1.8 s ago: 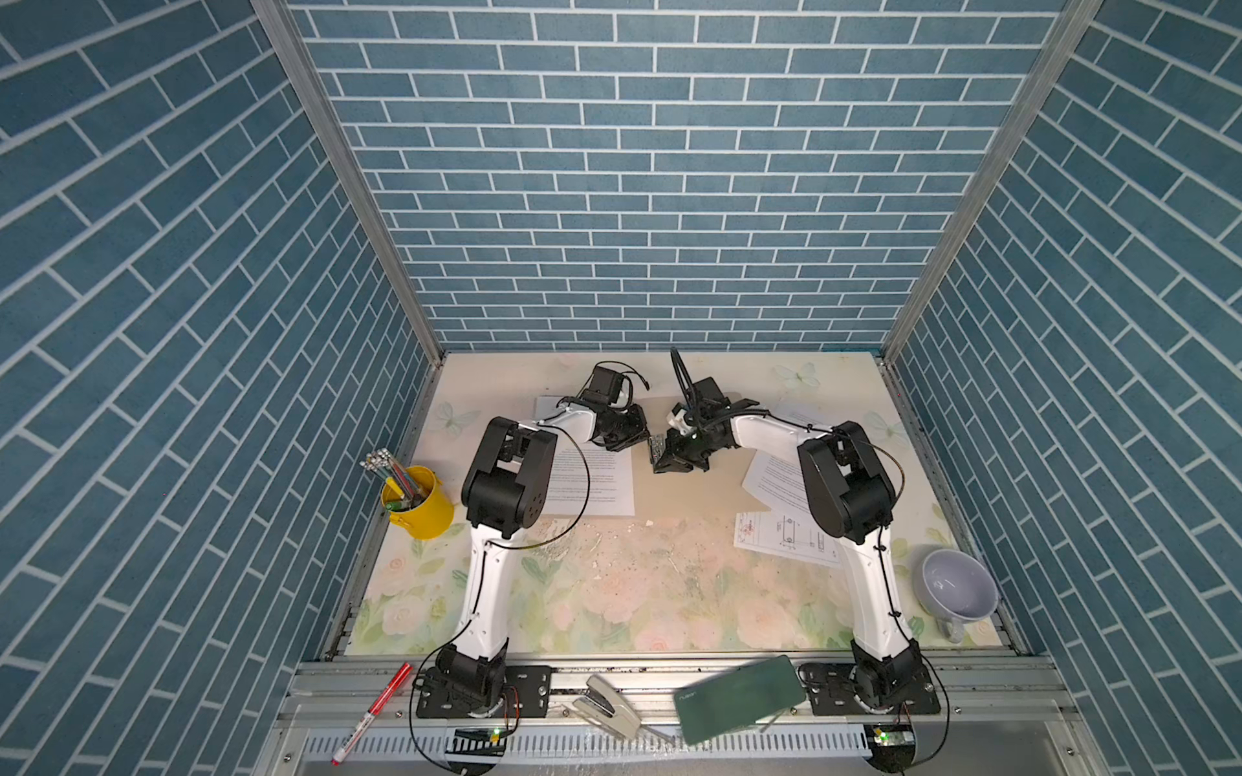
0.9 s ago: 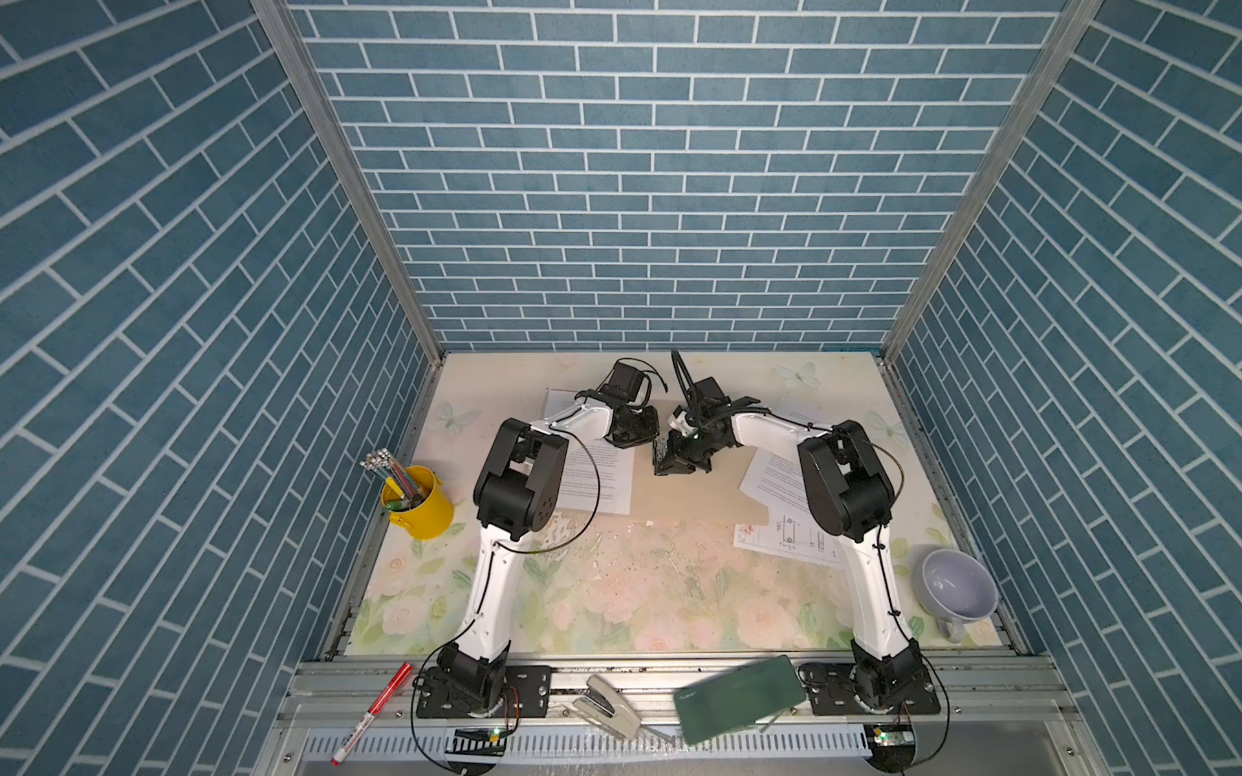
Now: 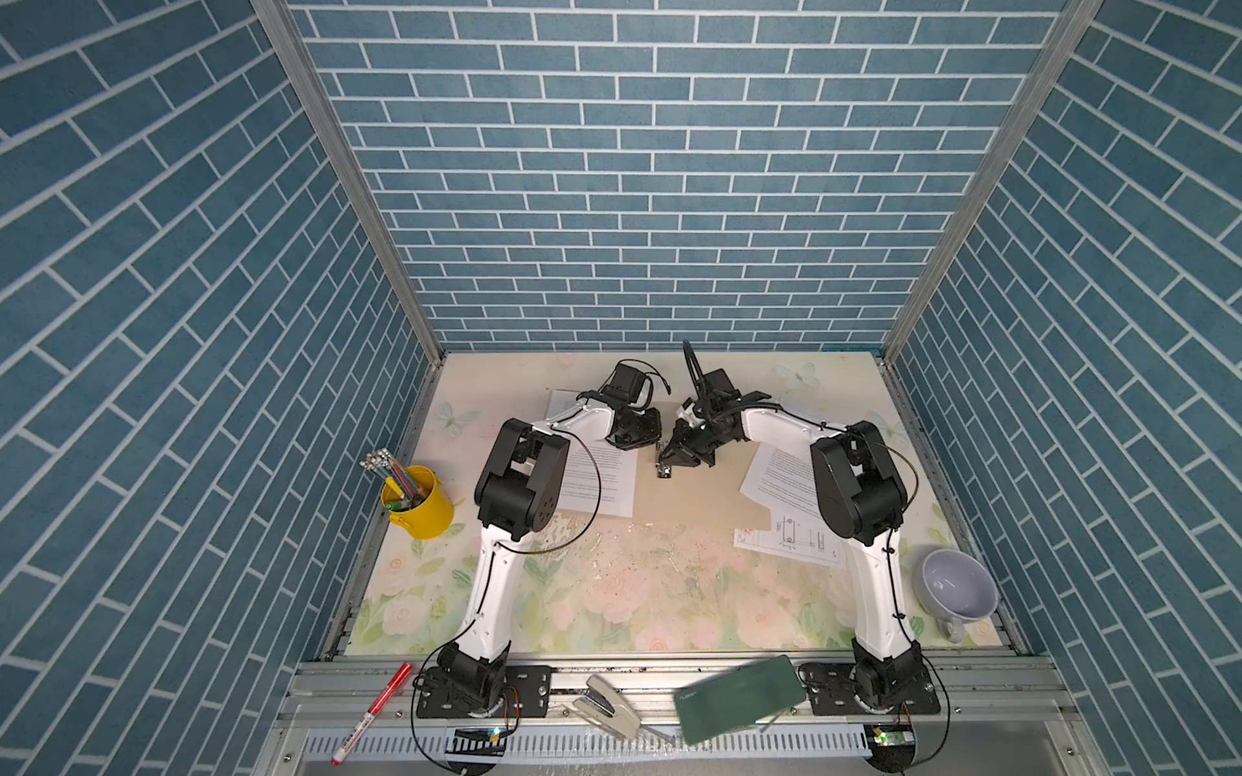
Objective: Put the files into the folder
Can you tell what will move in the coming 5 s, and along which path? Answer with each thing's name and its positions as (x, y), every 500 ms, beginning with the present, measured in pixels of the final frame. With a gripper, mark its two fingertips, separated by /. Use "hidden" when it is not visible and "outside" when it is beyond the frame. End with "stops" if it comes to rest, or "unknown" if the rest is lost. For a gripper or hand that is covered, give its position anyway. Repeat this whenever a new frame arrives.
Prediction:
robot's left gripper: (656, 439)/(657, 439) (652, 440)/(654, 439) (636, 437)/(651, 429) (629, 429)/(648, 417) (620, 431)/(656, 416) (626, 427)/(664, 418) (679, 428)/(721, 427) (725, 460)/(764, 459) (743, 469)/(773, 465) (751, 475)/(777, 468) (746, 479)/(773, 472)
robot's right gripper: (661, 459)/(665, 462) (694, 447)/(703, 452) (699, 460)/(709, 466) (696, 457)/(707, 463) (702, 440)/(716, 450) (726, 429)/(760, 453) (785, 444)/(820, 473) (818, 485)/(848, 517) (819, 493)/(845, 525) stops

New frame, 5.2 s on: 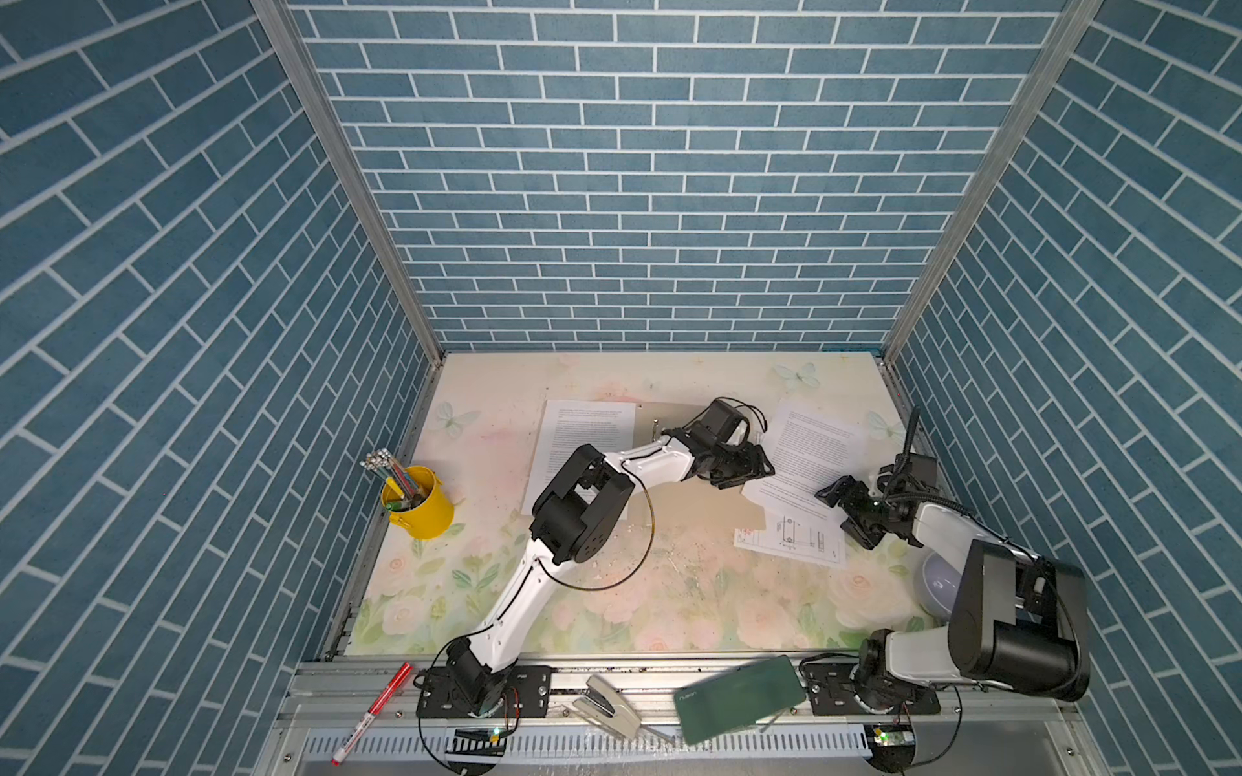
white sheet with printed text: (805, 468) (807, 464) (807, 456) (804, 451) (802, 445) (802, 442) (803, 441) (803, 442) (801, 446) (793, 447) (772, 423)
robot's left gripper: (748, 480)/(774, 473) (757, 485)/(769, 479) (765, 465)/(766, 464) (770, 445)/(770, 445) (772, 436)/(773, 435) (775, 425)/(775, 424) (779, 421)/(779, 420) (781, 423)/(781, 423) (772, 441)/(773, 440) (754, 452)/(756, 447) (698, 461)/(724, 438)
robot's right gripper: (817, 496)/(840, 524) (815, 493)/(838, 522) (826, 479)/(849, 511) (840, 474)/(852, 506) (834, 471)/(842, 503) (834, 464)/(838, 494) (831, 456)/(831, 484) (824, 446)/(820, 472) (822, 442)/(819, 458) (814, 443)/(814, 443) (800, 397)/(800, 397)

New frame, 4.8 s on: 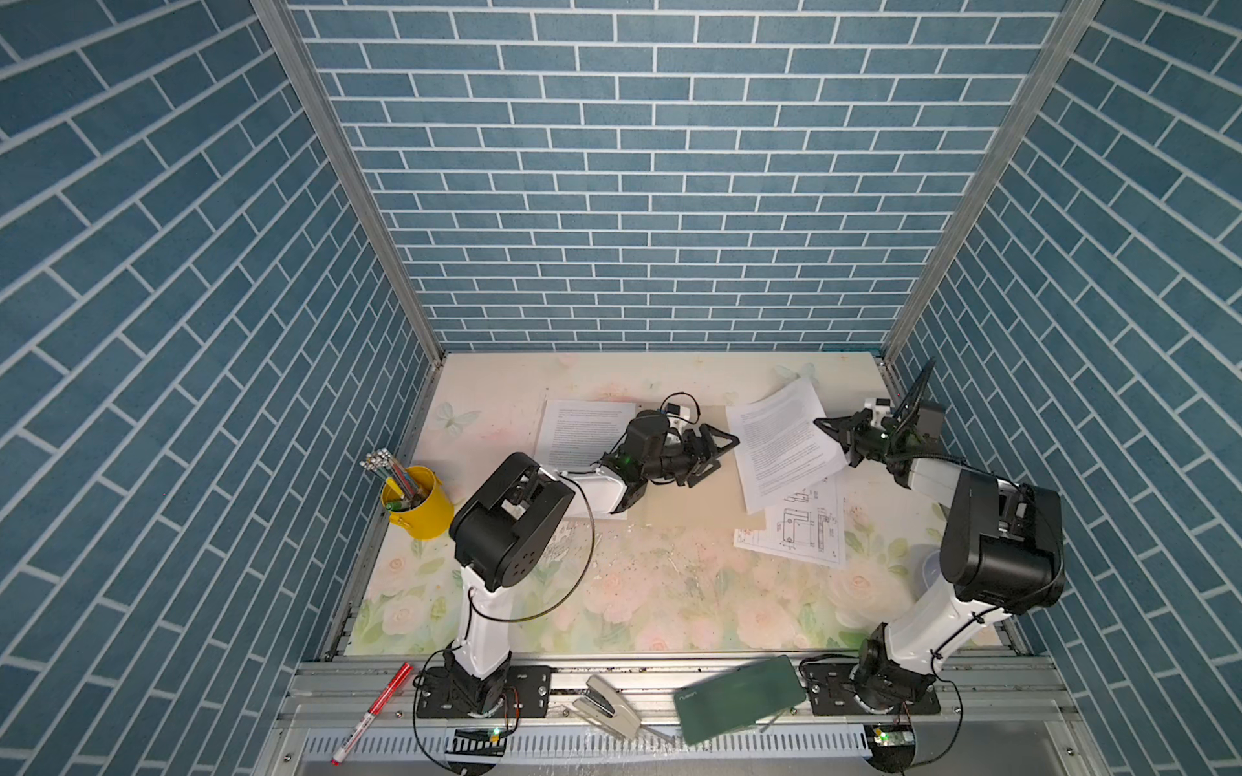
white sheet with printed text: (786, 444) (751, 391) (714, 395) (716, 457) (725, 464) (725, 456) (725, 448) (723, 441) (722, 438) (718, 447) (707, 448)
robot's left gripper: (720, 463)/(738, 441) (666, 460)/(699, 441) (610, 456)/(645, 435) (618, 472)/(653, 451) (632, 479)/(666, 459) (649, 509)/(683, 487) (662, 505)/(691, 479) (676, 527)/(699, 495) (704, 528)/(715, 492) (701, 511)/(708, 475) (696, 524)/(704, 488)
robot's right gripper: (815, 421)/(815, 421) (754, 364)/(754, 364) (722, 343)/(723, 343) (753, 452)/(753, 452) (759, 445)/(759, 445) (759, 436)/(759, 436) (757, 425)/(757, 425) (750, 419)/(750, 420) (750, 418)/(750, 419) (755, 447)/(755, 448) (746, 445)/(746, 446)

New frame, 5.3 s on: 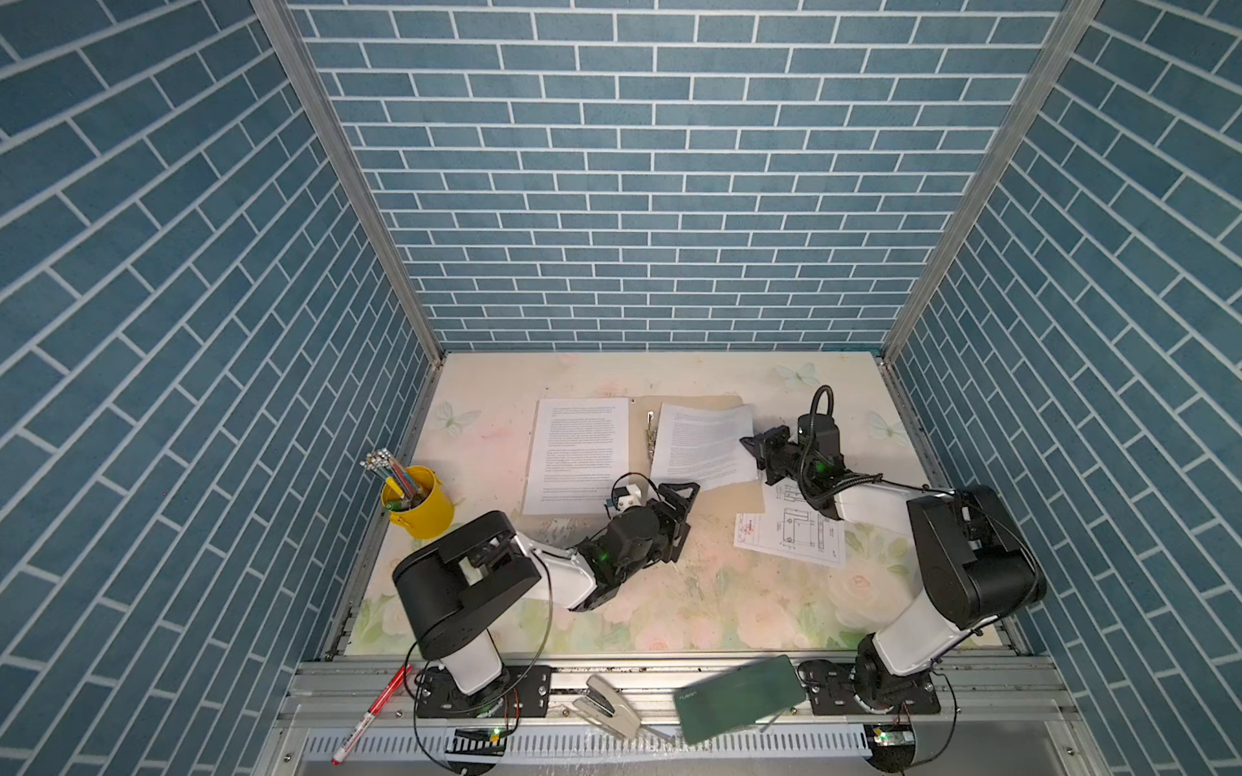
white sheet with printed text: (704, 446) (703, 425) (686, 393) (676, 393) (686, 417) (701, 440) (705, 451) stops
robot's left gripper: (688, 525)/(697, 488) (653, 516)/(669, 479) (634, 501)/(655, 465) (626, 491)/(648, 457) (628, 496)/(650, 462) (634, 501)/(658, 468) stops
robot's right gripper: (743, 439)/(743, 440) (734, 416)/(734, 416) (687, 358)/(687, 358) (681, 350)/(681, 350) (725, 421)/(725, 421) (740, 436)/(741, 437) (747, 449)/(747, 449) (746, 447)/(746, 448) (742, 438)/(742, 438) (736, 438)/(736, 438) (736, 439)/(739, 451)

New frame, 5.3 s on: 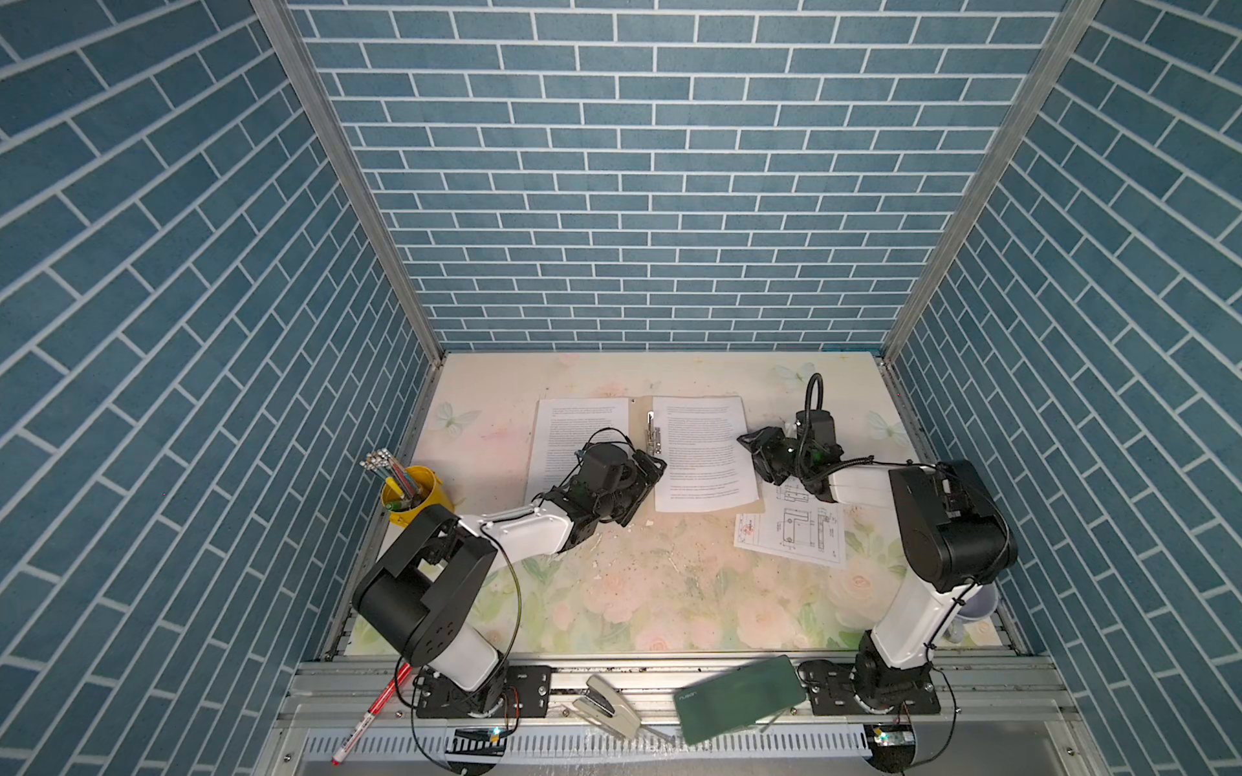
open tan folder with metal clip: (642, 456) (642, 456) (642, 456) (642, 456) (632, 453) (616, 450) stops
white sheet with printed text: (578, 456) (578, 456) (578, 456) (578, 456) (568, 453) (554, 449) stops
white sheet with printed text: (702, 454) (704, 454) (704, 454) (704, 454) (694, 452) (680, 451) stops
robot's left gripper: (641, 498)/(665, 465) (643, 493)/(669, 461) (644, 494)/(671, 462) (644, 494)/(671, 461) (644, 495)/(671, 462) (645, 498)/(673, 466) (690, 499)/(722, 472) (731, 505)/(770, 486) (733, 519)/(776, 504) (734, 522)/(778, 509) (742, 523)/(786, 511)
robot's right gripper: (740, 438)/(748, 456) (750, 441)/(763, 460) (746, 452)/(761, 469) (744, 455)/(759, 471) (735, 456)/(749, 470) (714, 452)/(728, 465) (749, 431)/(772, 451) (819, 460)/(853, 491) (827, 485)/(855, 516) (818, 489)/(843, 517) (815, 486)/(836, 513)

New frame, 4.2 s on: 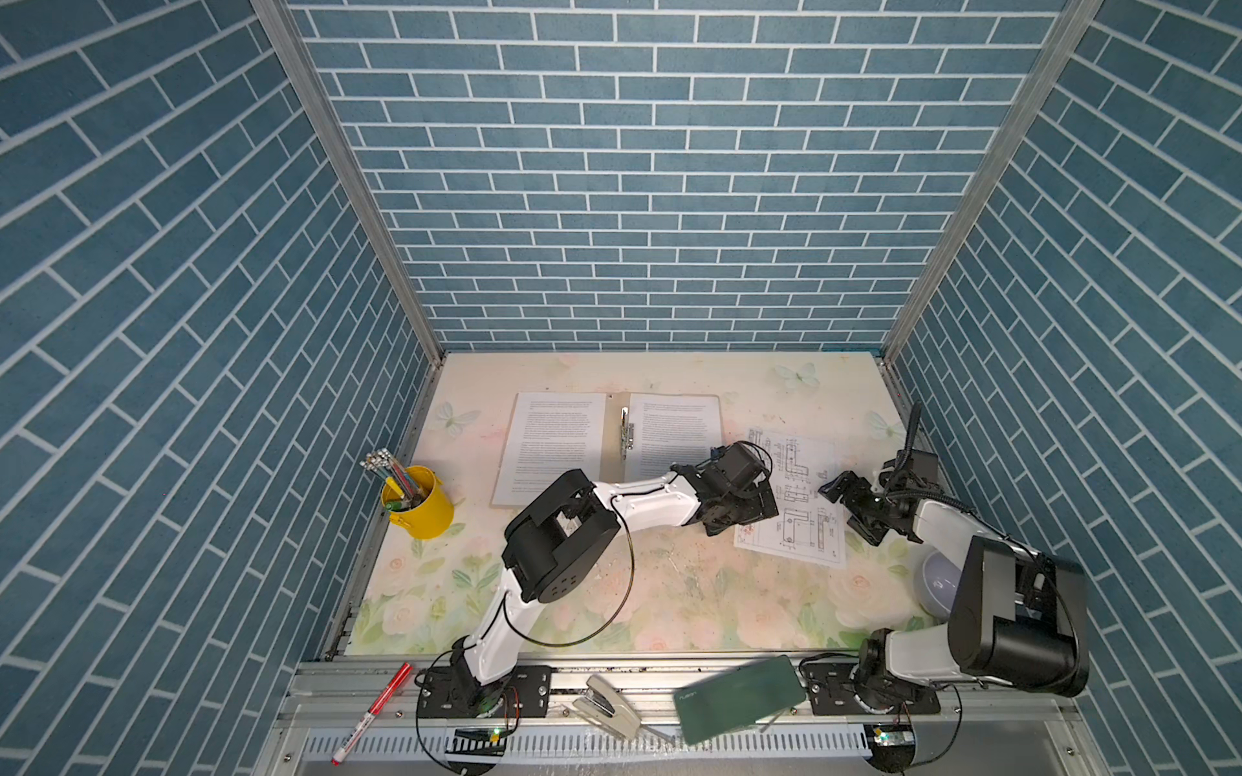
robot's right gripper: (821, 491)/(848, 521) (817, 487)/(840, 514) (813, 486)/(834, 513) (810, 485)/(828, 512) (807, 487)/(824, 515) (824, 490)/(852, 523) (830, 475)/(859, 504) (827, 470)/(856, 497) (825, 467)/(852, 492) (817, 468)/(842, 492) (811, 469)/(834, 492)

